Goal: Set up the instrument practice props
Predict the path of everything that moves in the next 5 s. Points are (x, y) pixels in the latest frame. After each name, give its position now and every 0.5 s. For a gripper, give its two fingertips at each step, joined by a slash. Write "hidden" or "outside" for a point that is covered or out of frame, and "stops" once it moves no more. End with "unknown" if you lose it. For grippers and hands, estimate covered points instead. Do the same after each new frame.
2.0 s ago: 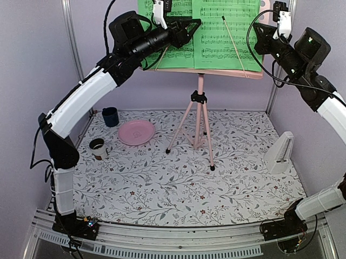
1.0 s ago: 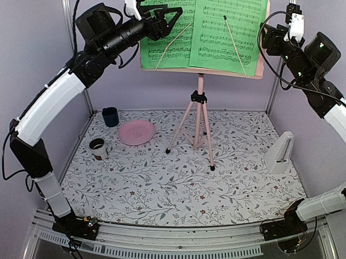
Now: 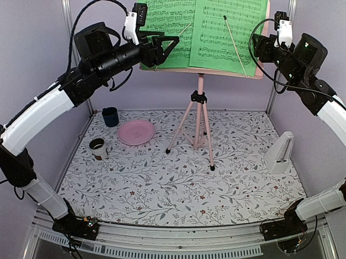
robot's left gripper: (164, 35)/(178, 40) (159, 39)/(174, 44) (153, 39)/(167, 42) (145, 42)/(159, 44) (129, 52)/(144, 53) (118, 91)/(131, 89) (133, 86)/(144, 78) (139, 65)/(140, 51) (134, 88)/(135, 77) (135, 93)/(135, 84) (136, 96)/(137, 87)
robot's right gripper: (253, 35)/(270, 36) (258, 35)/(270, 36) (259, 35)/(269, 35) (257, 28)/(277, 28) (259, 29)/(282, 29) (271, 71)/(292, 74) (276, 108)/(297, 114) (281, 120)/(302, 127) (279, 132)/(299, 137) (276, 133)/(294, 137) (276, 142)/(288, 144)

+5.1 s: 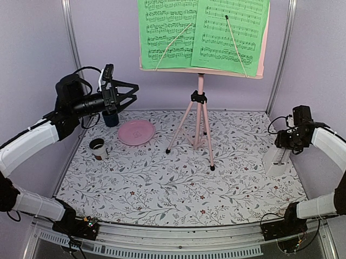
white metronome: (277, 156) (270, 154) (240, 163) (207, 181) (186, 174) (179, 172) stops
robot's left gripper: (136, 97)/(137, 87) (131, 103)/(139, 95) (129, 103)/(139, 96) (135, 118)/(147, 115) (133, 130)/(146, 127) (130, 135)/(144, 133) (137, 163)/(145, 162) (150, 177)/(152, 177) (161, 176)/(161, 176) (167, 174)/(167, 174) (168, 171)/(170, 170)
robot's right gripper: (276, 142)/(288, 144) (270, 138)/(282, 140) (245, 143)/(257, 142) (200, 164)/(213, 160) (177, 156)/(192, 152) (162, 148)/(184, 144) (199, 159)/(212, 156) (195, 170)/(199, 168) (192, 173)/(195, 171) (191, 176)/(194, 175) (190, 184)/(193, 182)

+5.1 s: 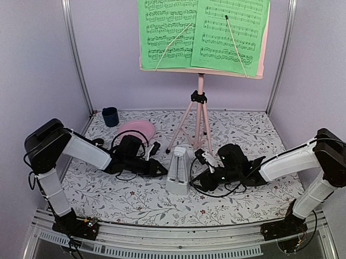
white metronome: (179, 172) (182, 173) (184, 173) stops
robot's left gripper: (164, 173)/(167, 172) (163, 182)/(165, 182) (169, 186)/(172, 188) (160, 177)/(168, 191) (161, 175)/(168, 194) (169, 174)/(176, 193) (171, 179)/(178, 196) (172, 180)/(179, 196) (167, 181)/(176, 197) (170, 181)/(177, 197) (170, 181)/(178, 197)
robot's right gripper: (190, 184)/(197, 179) (185, 174)/(198, 166) (183, 162)/(199, 157) (173, 157)/(192, 151) (175, 158)/(189, 153) (175, 157)/(189, 151) (180, 158)/(192, 152) (179, 158)/(192, 153) (178, 159)/(191, 153) (176, 158)/(189, 152) (175, 158)/(188, 152)

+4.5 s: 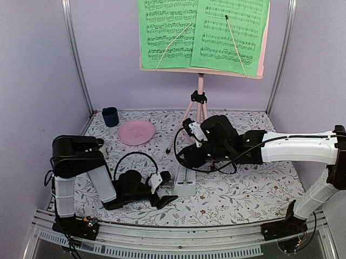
white metronome: (184, 174) (184, 174) (184, 174) (184, 175) (183, 176) (183, 176) (181, 176) (172, 178) stops
robot's left gripper: (169, 181)/(177, 197) (170, 181)/(178, 197) (171, 182)/(178, 196) (169, 182)/(176, 197) (161, 174)/(172, 192) (155, 167)/(163, 176) (152, 165)/(158, 170) (152, 164)/(162, 173) (161, 163)/(175, 175) (168, 160)/(185, 167) (167, 160)/(182, 165)
robot's right gripper: (176, 158)/(189, 152) (176, 158)/(188, 152) (175, 159)/(187, 153) (174, 159)/(187, 153) (178, 158)/(195, 149) (204, 178)/(211, 175) (194, 187)/(198, 185) (180, 194)/(184, 192) (192, 187)/(201, 181) (196, 180)/(207, 174) (196, 183)/(206, 179)

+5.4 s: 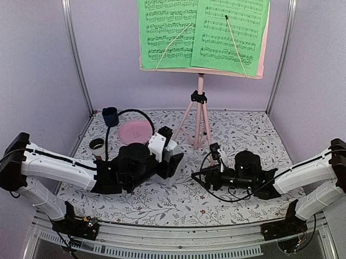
white metronome: (169, 163) (173, 152) (174, 148) (174, 148) (174, 148) (174, 150) (173, 151) (173, 152) (176, 152) (176, 161) (179, 171)
robot's left gripper: (166, 145)/(182, 154) (169, 135)/(186, 145) (167, 130)/(185, 141) (167, 131)/(185, 141) (168, 132)/(185, 142) (167, 133)/(185, 143) (167, 134)/(182, 147) (166, 135)/(181, 153) (169, 132)/(185, 149) (173, 143)/(188, 152) (179, 154)/(193, 162)
robot's right gripper: (192, 176)/(200, 171) (182, 166)/(189, 162) (184, 163)/(188, 162) (181, 166)/(188, 162) (183, 162)/(188, 159) (185, 161)/(186, 161) (186, 161)/(187, 161) (188, 161)/(188, 161) (190, 159)/(191, 159) (198, 167)/(206, 166) (201, 166)/(213, 165)

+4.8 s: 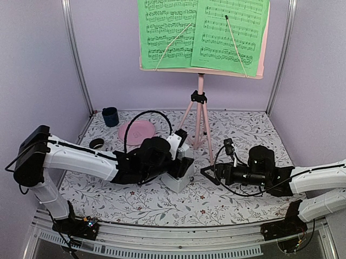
robot's left gripper: (178, 151)/(192, 159) (179, 157)/(193, 164) (171, 150)/(189, 162) (170, 156)/(183, 169) (174, 155)/(183, 165) (175, 154)/(183, 163) (175, 155)/(182, 162) (175, 155)/(182, 162) (174, 155)/(181, 163) (171, 157)/(177, 166) (147, 135)/(154, 139)
robot's right gripper: (201, 171)/(213, 169) (200, 162)/(214, 159) (192, 148)/(206, 145) (181, 151)/(195, 148) (178, 154)/(191, 154) (178, 151)/(189, 155) (179, 154)/(189, 157) (180, 153)/(188, 157) (180, 154)/(187, 157) (180, 154)/(187, 156) (179, 153)/(187, 154)

